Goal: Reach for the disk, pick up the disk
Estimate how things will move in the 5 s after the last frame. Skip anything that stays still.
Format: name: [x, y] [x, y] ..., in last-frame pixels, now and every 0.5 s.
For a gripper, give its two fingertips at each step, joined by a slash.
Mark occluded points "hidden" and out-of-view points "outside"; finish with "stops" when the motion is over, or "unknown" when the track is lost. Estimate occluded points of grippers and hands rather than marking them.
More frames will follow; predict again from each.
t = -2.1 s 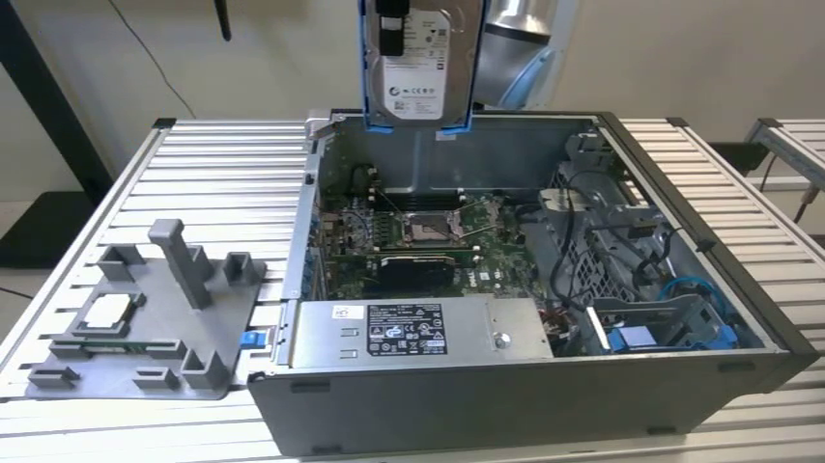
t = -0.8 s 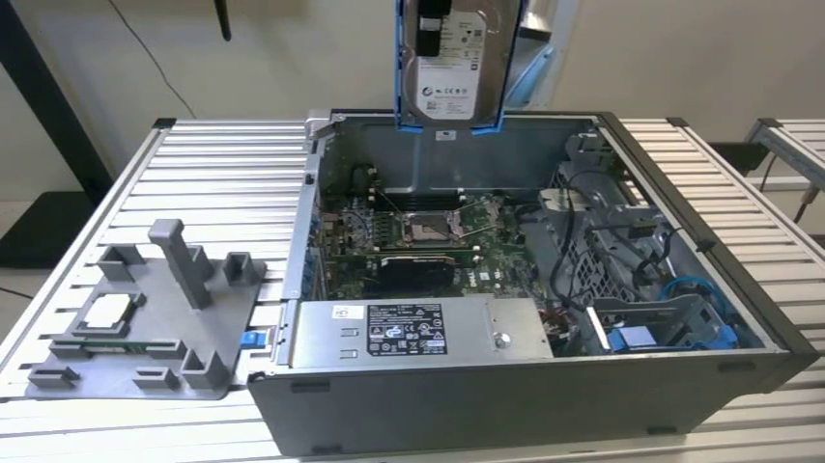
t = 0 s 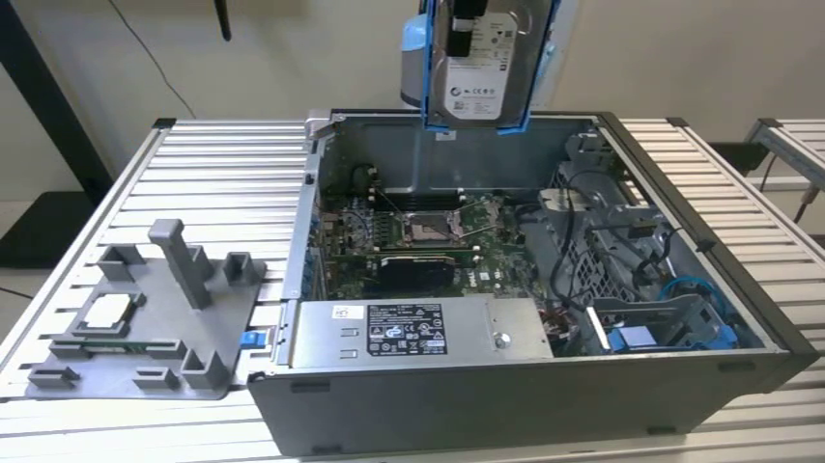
hard disk in blue caddy: [489, 57] [496, 58] [496, 58] [501, 58] [508, 58] [515, 58] [526, 58] [539, 58] [548, 59] stops
gripper: [458, 48]/[458, 48] [467, 48]/[467, 48] [467, 48]/[467, 48] [467, 48]/[467, 48] [468, 48]/[468, 48] [478, 49]/[478, 49] [494, 49]/[494, 49] [506, 50]/[506, 50] [519, 50]/[519, 50] stops

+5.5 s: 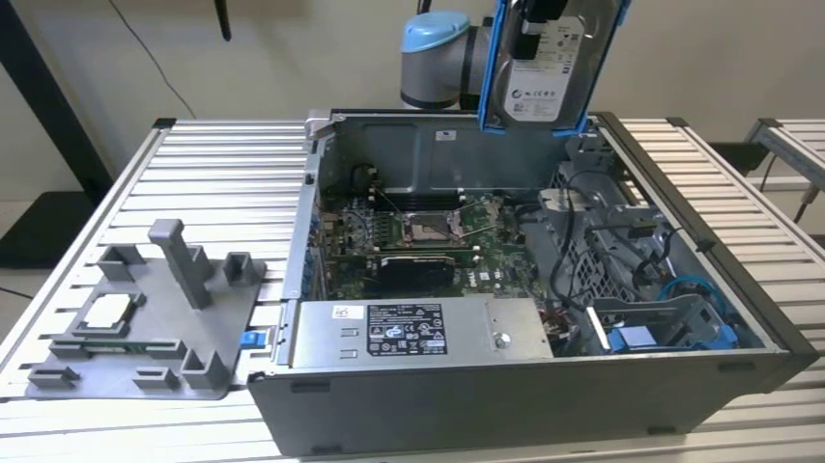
hard disk in blue caddy: [554, 59] [554, 59] [554, 59] [563, 59] [577, 59] [591, 59] [602, 59] [608, 59] [609, 59] [614, 62] [620, 66]
gripper: [524, 51]/[524, 51] [524, 51]/[524, 51] [524, 51]/[524, 51] [530, 51]/[530, 51] [546, 51]/[546, 51] [560, 51]/[560, 51] [572, 50]/[572, 50] [579, 50]/[579, 50] [580, 51]/[580, 51] [584, 55]/[584, 55] [588, 57]/[588, 57]

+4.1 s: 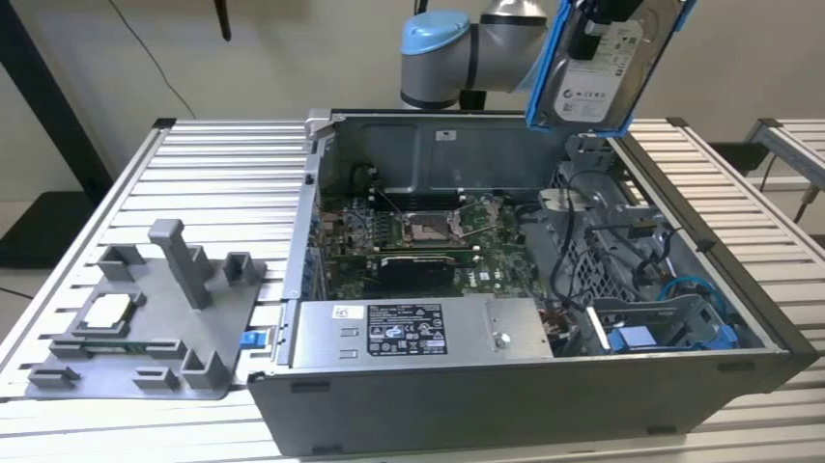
hard disk in blue caddy: [610, 59] [615, 63] [621, 66] [624, 68] [626, 70] [627, 71] [630, 71] [638, 73] [650, 81] [663, 91] [676, 101]
gripper: [581, 52]/[581, 52] [585, 55]/[585, 55] [588, 58]/[588, 58] [590, 60]/[590, 60] [592, 61]/[592, 61] [593, 61]/[593, 61] [593, 61]/[593, 61] [603, 65]/[603, 65] [614, 74]/[614, 74] [626, 87]/[626, 87] [638, 100]/[638, 100]

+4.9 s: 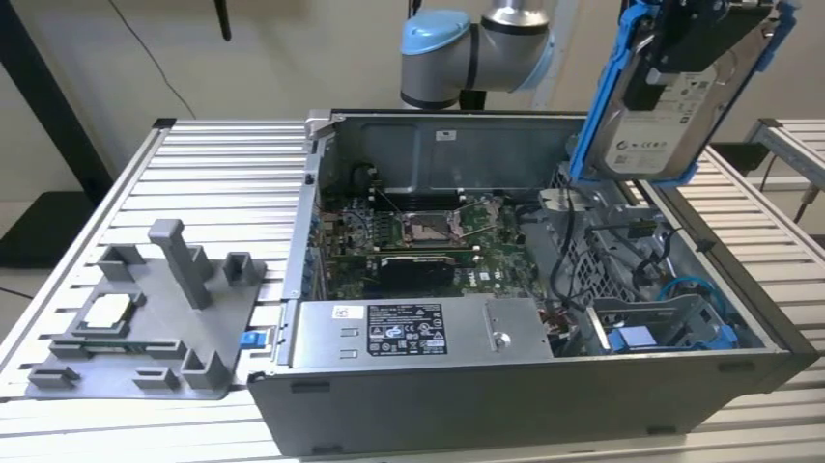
hard disk in blue caddy: [674, 99] [681, 110] [688, 121] [696, 132] [702, 143] [708, 155] [714, 171] [718, 187] [721, 203] [721, 212] [721, 222]
gripper: [636, 97]/[636, 97] [644, 107]/[644, 107] [653, 119]/[653, 119] [660, 131]/[660, 131] [664, 142]/[664, 142] [669, 154]/[669, 154] [678, 171]/[678, 171] [687, 187]/[687, 187] [687, 201]/[687, 201] [684, 211]/[684, 211] [690, 219]/[690, 219]

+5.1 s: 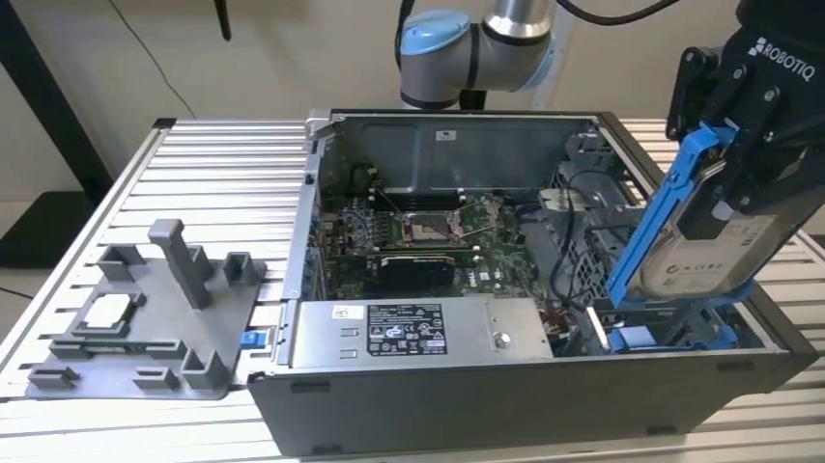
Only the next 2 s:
hard disk in blue caddy: [721, 224] [714, 230] [708, 229] stops

